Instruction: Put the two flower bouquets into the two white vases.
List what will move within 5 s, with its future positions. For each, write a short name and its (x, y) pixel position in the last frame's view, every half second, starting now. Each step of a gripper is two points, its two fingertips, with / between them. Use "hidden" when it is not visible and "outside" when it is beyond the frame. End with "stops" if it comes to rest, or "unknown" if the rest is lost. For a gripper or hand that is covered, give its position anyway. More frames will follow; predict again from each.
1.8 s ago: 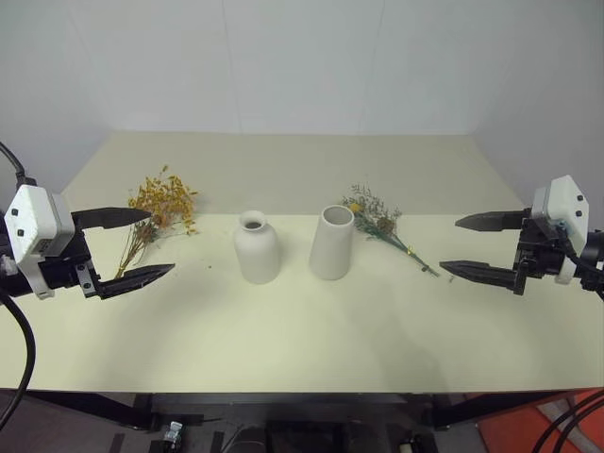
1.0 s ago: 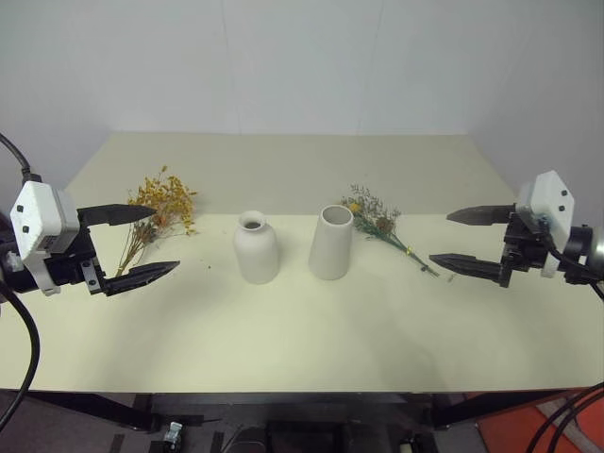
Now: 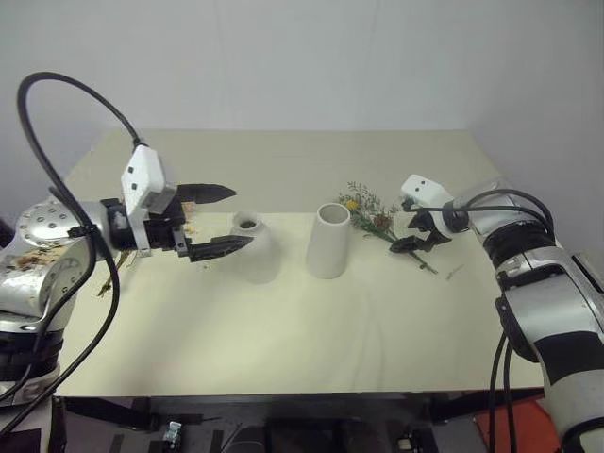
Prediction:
green mixed flower bouquet: (379, 224) (374, 222) (374, 217) (374, 212) (404, 119) (405, 62) (371, 73) (348, 85) (340, 104) (334, 131) (327, 149)
left gripper: (237, 193)/(254, 238) (259, 201)/(276, 241) (262, 194)/(281, 230) (266, 186)/(287, 220) (287, 167)/(310, 197) (300, 168)/(318, 196) (297, 184)/(310, 214) (293, 193)/(303, 224) (294, 196)/(303, 227) (299, 197)/(309, 228) (302, 197)/(311, 228)
right gripper: (407, 227)/(389, 249) (397, 234)/(380, 257) (395, 231)/(384, 246) (393, 229)/(387, 236) (404, 148)/(400, 152) (390, 99)/(386, 104) (356, 119)/(352, 124) (336, 143)/(332, 148) (332, 167)/(329, 171) (333, 192)/(329, 196) (328, 203)/(324, 208)

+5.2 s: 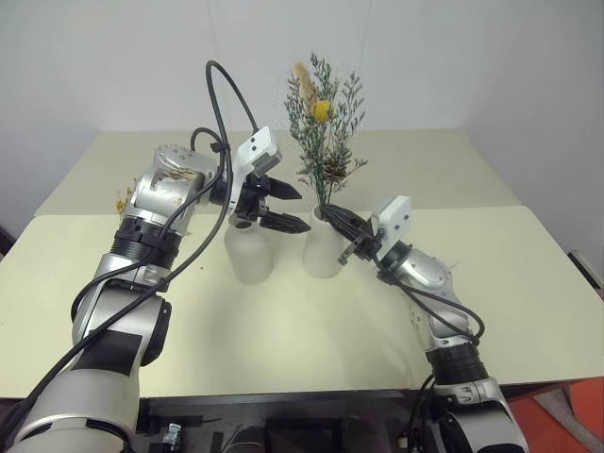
green mixed flower bouquet: (325, 153) (329, 184) (328, 186) stops
yellow flower bouquet: (142, 223) (142, 223) (144, 222) (145, 222) (146, 222) (146, 222) (144, 221) (142, 221) (142, 219) (142, 217) (133, 213)
left gripper: (302, 197)/(311, 228) (302, 197)/(311, 228) (254, 192)/(272, 222) (207, 186)/(234, 215) (155, 181)/(192, 206) (132, 213)/(151, 222) (119, 229)/(137, 241) (111, 240)/(127, 256) (117, 243)/(135, 257) (120, 251)/(126, 257) (115, 247)/(120, 251)
right gripper: (325, 205)/(321, 210) (343, 193)/(309, 219) (352, 183)/(327, 215) (360, 173)/(345, 210) (356, 157)/(349, 196) (299, 169)/(288, 207) (281, 164)/(270, 203) (269, 168)/(258, 208) (267, 185)/(258, 226) (266, 187)/(258, 227) (269, 195)/(261, 235)

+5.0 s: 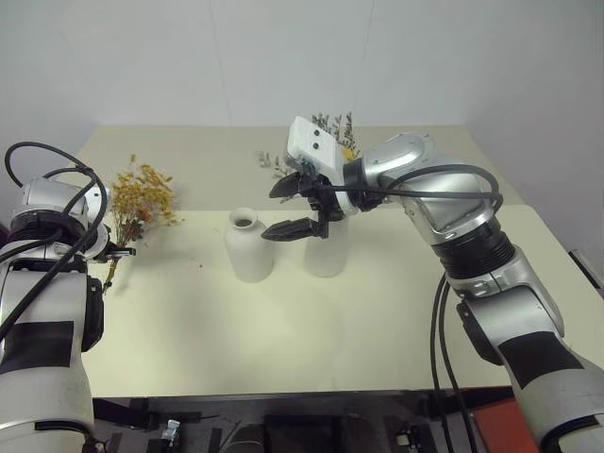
yellow flower bouquet: (133, 213) (122, 153) (161, 59) (198, 45) (218, 40) (232, 77) (232, 93) (236, 111) (236, 142) (236, 174) (229, 176)
left gripper: (115, 247)/(120, 251) (104, 194)/(109, 198) (154, 119)/(159, 123) (196, 117)/(200, 121) (226, 122)/(229, 126) (239, 161)/(242, 165) (240, 173)/(243, 176) (245, 189)/(248, 193) (237, 203)/(245, 218) (228, 218)/(242, 243) (207, 219)/(222, 257)
right gripper: (269, 195)/(261, 235) (271, 193)/(262, 233) (277, 195)/(268, 234) (284, 193)/(272, 231) (287, 196)/(271, 232) (285, 193)/(268, 230) (283, 192)/(266, 230) (283, 193)/(265, 230) (283, 194)/(265, 232) (282, 195)/(265, 234) (294, 195)/(275, 232)

